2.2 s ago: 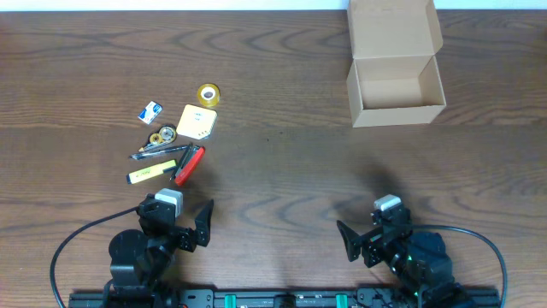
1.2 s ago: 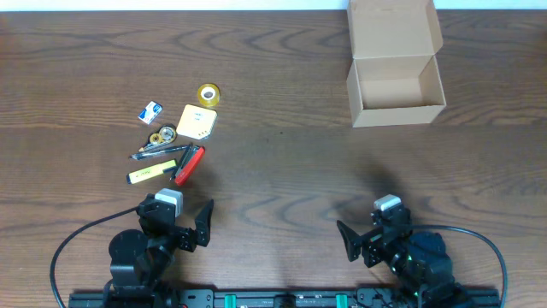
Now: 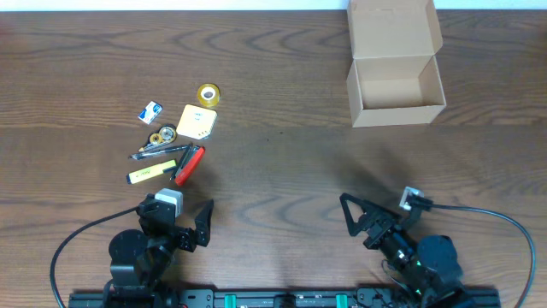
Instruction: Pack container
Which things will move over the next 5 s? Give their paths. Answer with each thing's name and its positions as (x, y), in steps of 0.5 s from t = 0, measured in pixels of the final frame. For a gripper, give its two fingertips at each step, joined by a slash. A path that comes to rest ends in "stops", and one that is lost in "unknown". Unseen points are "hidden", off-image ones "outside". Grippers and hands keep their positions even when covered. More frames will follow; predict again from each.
open cardboard box: (396, 63) (396, 63) (396, 63) (396, 63) (394, 63) (388, 64) (345, 79) (293, 98) (281, 104) stops
robot's right gripper: (344, 197)/(362, 204) (334, 193)/(359, 188) (340, 115)/(381, 110) (341, 87)/(379, 85) (349, 100)/(370, 99) (356, 100)/(356, 100) (292, 125)/(292, 125) (249, 139)/(249, 139) (240, 144)/(240, 144) (230, 138)/(241, 140) (213, 134)/(257, 136)

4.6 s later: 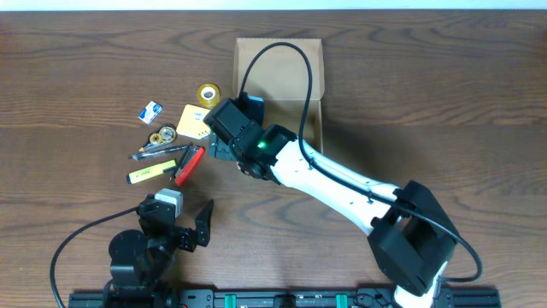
robot's right gripper: (216, 138)/(249, 144) (224, 126)/(271, 129) (317, 124)/(346, 132) (320, 142)/(335, 145) (323, 145)/(325, 145) (312, 149)/(312, 149) (313, 150)/(313, 150) (318, 152)/(318, 152) (297, 155)/(339, 155) (293, 127)/(339, 127) (317, 123)/(370, 112)

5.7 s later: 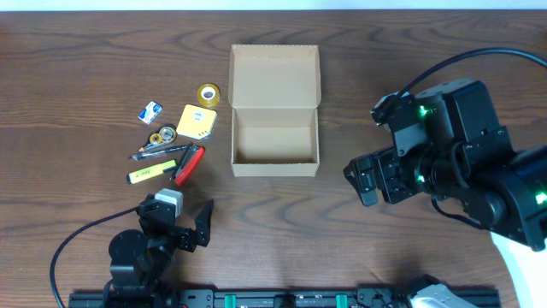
robot's left gripper: (174, 192)/(213, 203) (201, 201)/(231, 213) (180, 187)/(216, 192) (153, 141)/(194, 139) (157, 113)/(197, 116) (161, 114)/(200, 119) (178, 112)/(212, 125) (180, 110)/(213, 124) (180, 114)/(213, 127) (181, 120)/(215, 130) (184, 122)/(211, 130)

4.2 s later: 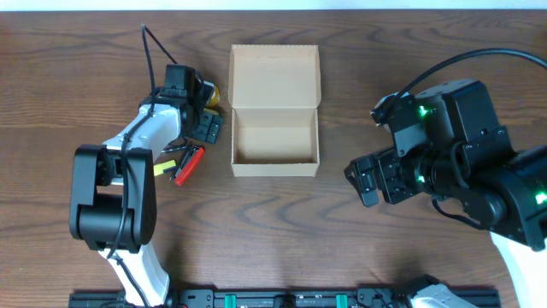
yellow sticky note pad: (199, 121) (199, 121) (201, 112) (205, 91) (221, 80) (255, 117) (263, 140) (264, 144) stops
robot's left gripper: (182, 119)/(215, 131) (184, 121)/(212, 130) (182, 115)/(209, 123) (164, 81)/(196, 91) (203, 81)/(238, 93) (248, 119)/(279, 128) (249, 136)/(281, 143) (250, 146)/(281, 153) (248, 145)/(278, 150) (249, 147)/(279, 152) (253, 148)/(283, 152)

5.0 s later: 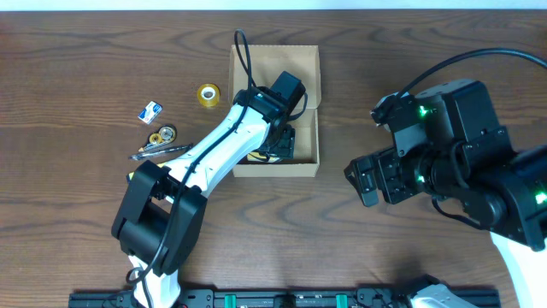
robot's left gripper: (253, 148)/(283, 152) (252, 149)/(283, 153) (250, 149)/(285, 154) (251, 149)/(283, 154) (268, 142)/(269, 142) (236, 73)/(237, 73) (153, 45)/(154, 44) (153, 92)/(154, 92) (164, 118)/(165, 118) (173, 143)/(200, 155) (174, 158)/(204, 171)

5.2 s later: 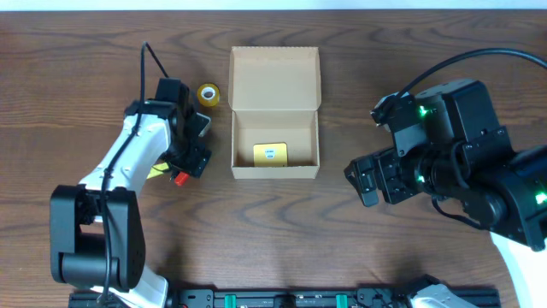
red and black stapler: (188, 164) (188, 164) (188, 164) (190, 166) (191, 165) (192, 162) (192, 132) (222, 103) hidden hidden hidden
robot's left gripper: (172, 157)/(201, 171) (175, 158)/(201, 170) (180, 158)/(203, 168) (185, 158)/(205, 167) (189, 161)/(203, 166) (192, 158)/(201, 160) (191, 126)/(200, 126) (220, 86)/(227, 93) (266, 100)/(266, 110) (282, 118)/(280, 127) (282, 126)/(280, 134)

